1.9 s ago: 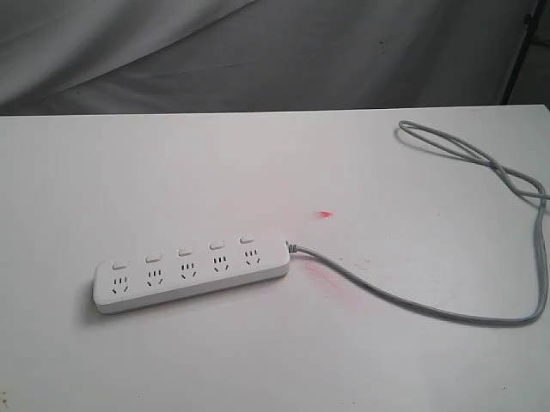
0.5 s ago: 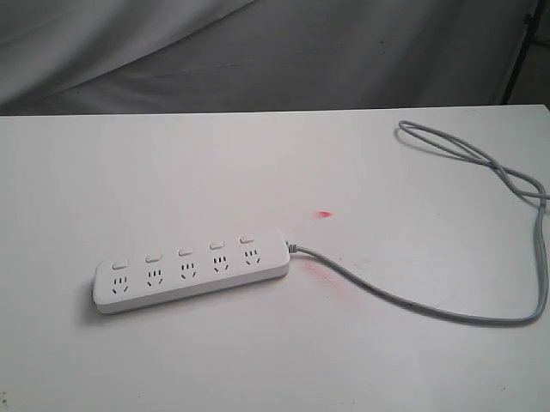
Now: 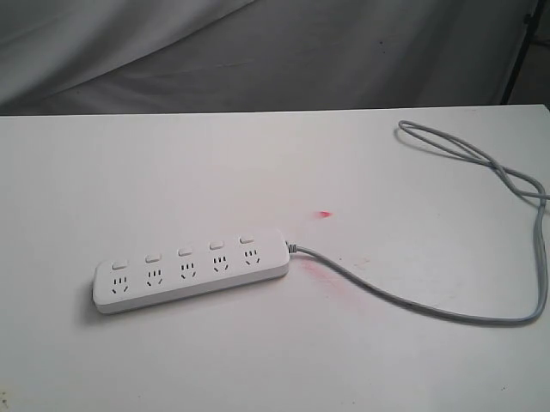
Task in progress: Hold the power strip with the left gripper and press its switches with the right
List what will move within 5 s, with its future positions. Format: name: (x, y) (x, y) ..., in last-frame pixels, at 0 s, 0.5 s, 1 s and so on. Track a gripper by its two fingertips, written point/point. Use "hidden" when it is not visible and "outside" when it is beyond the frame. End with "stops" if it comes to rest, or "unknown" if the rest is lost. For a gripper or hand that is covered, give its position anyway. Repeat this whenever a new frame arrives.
left gripper: outside (30, 221)/(29, 211) (60, 263)/(60, 232) (83, 268)/(78, 221) (103, 277)/(95, 215) (112, 297)/(104, 226) (112, 304)/(106, 233) (115, 315)/(110, 246) (115, 315)/(111, 253) (114, 312)/(112, 258) (114, 312)/(112, 259)

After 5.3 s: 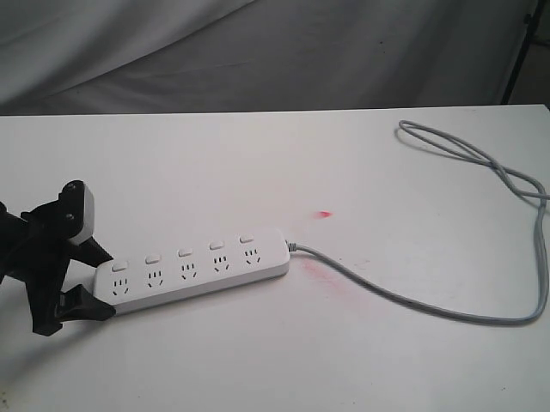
right gripper: outside outside outside outside (473, 161)/(475, 148) (275, 227)/(278, 217) (191, 241)/(194, 235) (142, 250)/(145, 244) (122, 246)/(124, 241) (118, 245)/(120, 240) (110, 252)/(112, 247)

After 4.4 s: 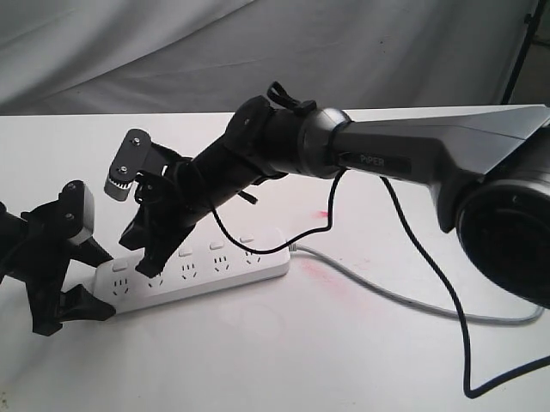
right gripper: (119, 244)/(122, 239) (112, 251)/(114, 246) (106, 257)/(107, 252) (105, 258)/(106, 253) (104, 260)/(105, 255) (104, 261)/(105, 256) (105, 262)/(107, 257) (104, 262)/(106, 257) (101, 265)/(103, 261) (101, 265)/(103, 261) (112, 262)/(113, 257)

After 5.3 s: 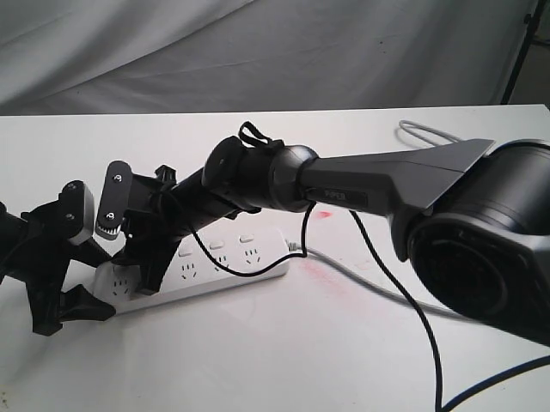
right gripper: (112, 262)/(113, 257) (105, 262)/(107, 257) (125, 247)/(127, 243) (136, 254)/(138, 250) (142, 255)/(144, 251) (145, 255)/(146, 251) (139, 257)/(141, 253) (136, 259)/(137, 255) (143, 259)/(144, 255) (164, 246)/(166, 242) (173, 246)/(175, 242)

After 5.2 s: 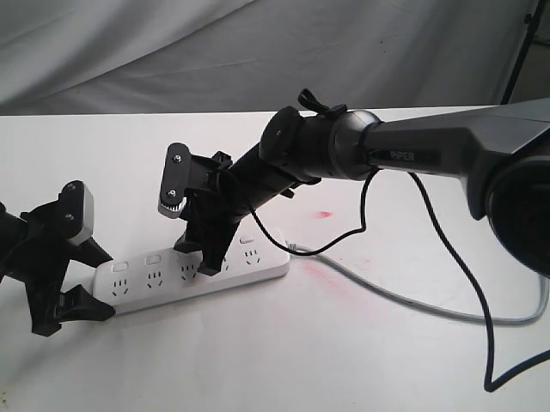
right gripper: (174, 249)/(175, 245) (174, 249)/(175, 245) (170, 248)/(173, 244) (171, 244)/(173, 239) (176, 239)/(178, 234) (200, 231)/(202, 227) (205, 238)/(206, 233) (201, 243)/(203, 238) (200, 245)/(202, 240) (201, 245)/(202, 240) (206, 239)/(208, 235)

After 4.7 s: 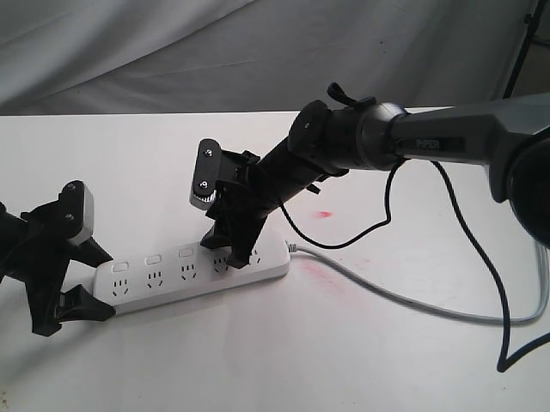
right gripper: (201, 245)/(203, 240) (210, 235)/(211, 231) (229, 227)/(231, 222) (233, 232)/(235, 228) (230, 237)/(233, 233) (229, 237)/(232, 233) (236, 235)/(238, 231) (243, 236)/(245, 232) (238, 205)/(240, 201) (277, 176)/(280, 169) (348, 173)/(351, 162)

